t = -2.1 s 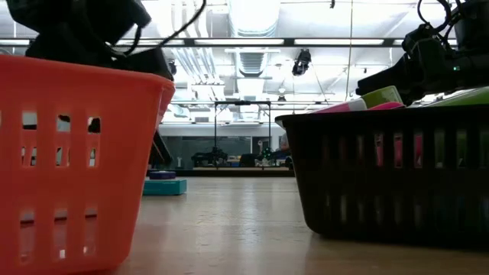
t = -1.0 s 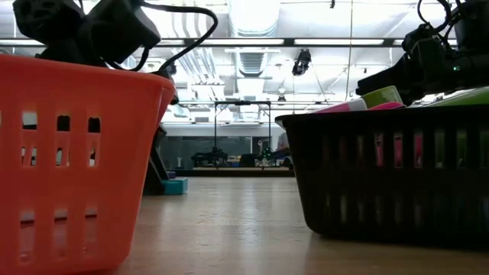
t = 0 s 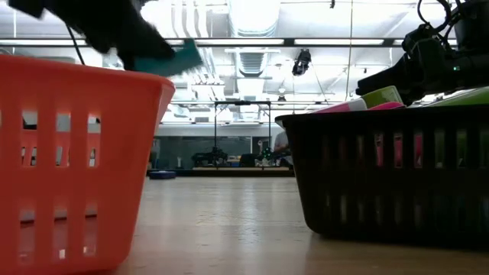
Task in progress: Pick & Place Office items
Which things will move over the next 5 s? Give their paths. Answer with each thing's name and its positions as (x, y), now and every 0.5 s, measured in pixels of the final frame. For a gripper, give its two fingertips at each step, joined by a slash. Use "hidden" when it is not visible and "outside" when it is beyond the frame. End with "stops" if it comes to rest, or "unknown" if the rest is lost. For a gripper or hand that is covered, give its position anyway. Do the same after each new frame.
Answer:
teal box: (162, 60) (113, 17) (73, 65) (61, 93) (49, 122) (42, 178) (41, 235) (37, 234) stops
orange plastic basket: (70, 163) (70, 163) (70, 163) (79, 162) (87, 161) (93, 160) (90, 161) (81, 162) stops
robot's left gripper: (179, 66)/(168, 53) (140, 25)/outside (110, 85)/(73, 55) (84, 99)/(40, 60) (48, 163)/outside (37, 169)/outside (48, 172)/outside (108, 47)/outside outside outside outside

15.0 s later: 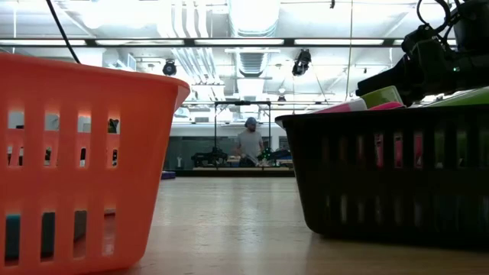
white and red box: hidden hidden hidden hidden hidden hidden hidden hidden (17, 10) (50, 52) (52, 139)
robot's left gripper: outside outside outside outside outside outside outside outside outside (92, 76)/(55, 33) (85, 167)/(57, 149)

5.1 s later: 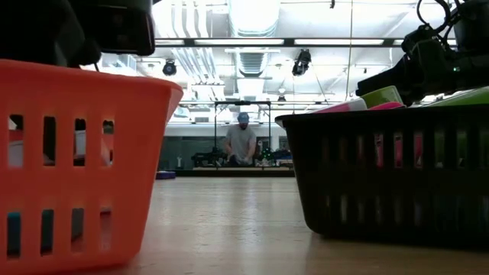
white and red box: (52, 157) (54, 173) (57, 195) hidden hidden hidden hidden hidden hidden hidden hidden
robot's left gripper: (89, 171)/(65, 155) (94, 168)/(71, 149) (98, 172)/(62, 142) (127, 94)/(94, 51) outside outside outside outside outside outside outside

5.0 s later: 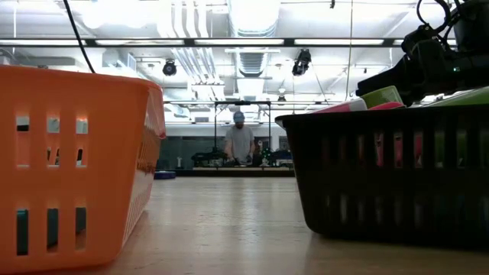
teal box: (40, 231) (40, 231) (40, 231) (40, 231) (36, 230) (20, 228) hidden hidden hidden hidden hidden
orange plastic basket: (72, 164) (72, 164) (72, 164) (72, 164) (71, 164) (65, 164) (62, 165) (59, 165) stops
small black item: hidden hidden (14, 5) (43, 24) (76, 73) (69, 118) hidden hidden hidden hidden hidden
robot's left gripper: outside outside outside (71, 27)/outside (72, 115)/(40, 94) (88, 154)/(62, 143) (87, 161)/(60, 150) (93, 162)/(54, 144) (116, 102)/(73, 56) (92, 65)/(23, 46) (133, 74)/(99, 77)

